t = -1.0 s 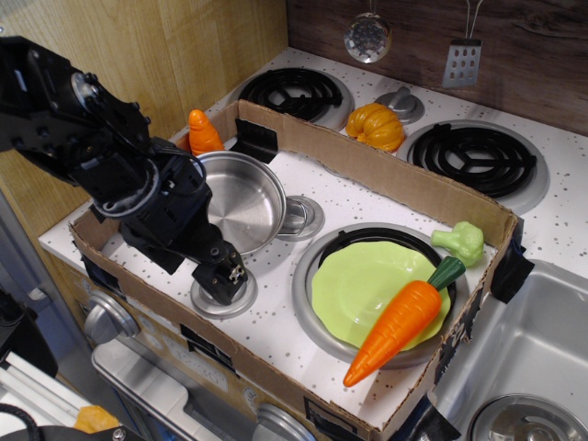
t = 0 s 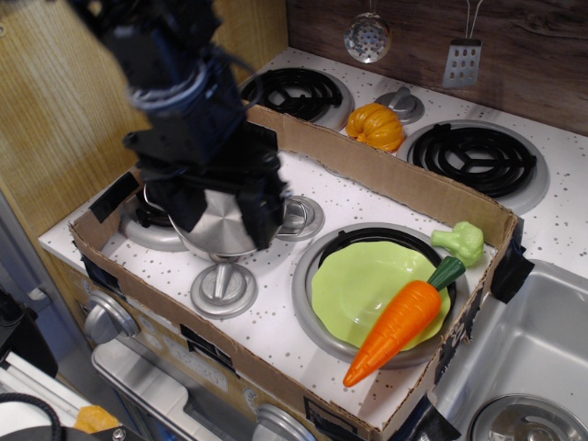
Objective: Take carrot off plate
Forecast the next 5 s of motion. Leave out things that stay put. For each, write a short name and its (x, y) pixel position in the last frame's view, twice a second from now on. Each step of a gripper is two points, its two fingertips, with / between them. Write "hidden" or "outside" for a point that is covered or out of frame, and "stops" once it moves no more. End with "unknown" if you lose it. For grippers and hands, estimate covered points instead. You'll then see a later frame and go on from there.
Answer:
large orange carrot with green stem: (404, 319) (404, 319) (404, 319) (404, 319) (404, 319) (398, 314) (406, 309) (379, 293) (311, 270) (260, 277) (246, 314)
black robot gripper: (187, 230)/(262, 248) (276, 264)/(360, 290) (339, 313)/(426, 351) (341, 320)/(423, 358) (345, 318)/(421, 356) (357, 325)/(422, 358) (376, 335)/(429, 350) (347, 321)/(405, 328) (282, 302)/(340, 290) (259, 319)/(296, 286) (255, 354)/(280, 315)

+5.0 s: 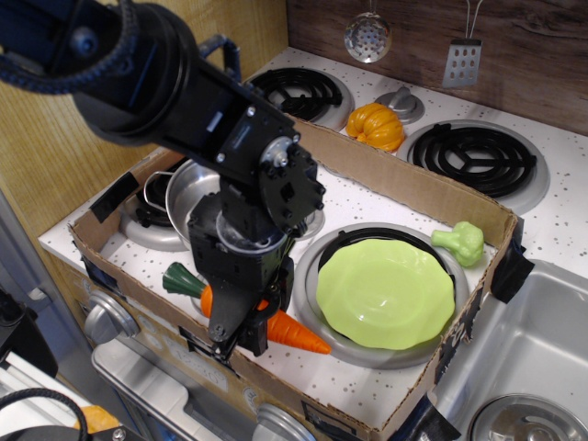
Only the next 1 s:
large orange carrot with green stem: (246, 314) (246, 315) (257, 329)
black robot gripper: (255, 354)/(280, 315) (242, 351)/(278, 310) (220, 345)/(278, 296)

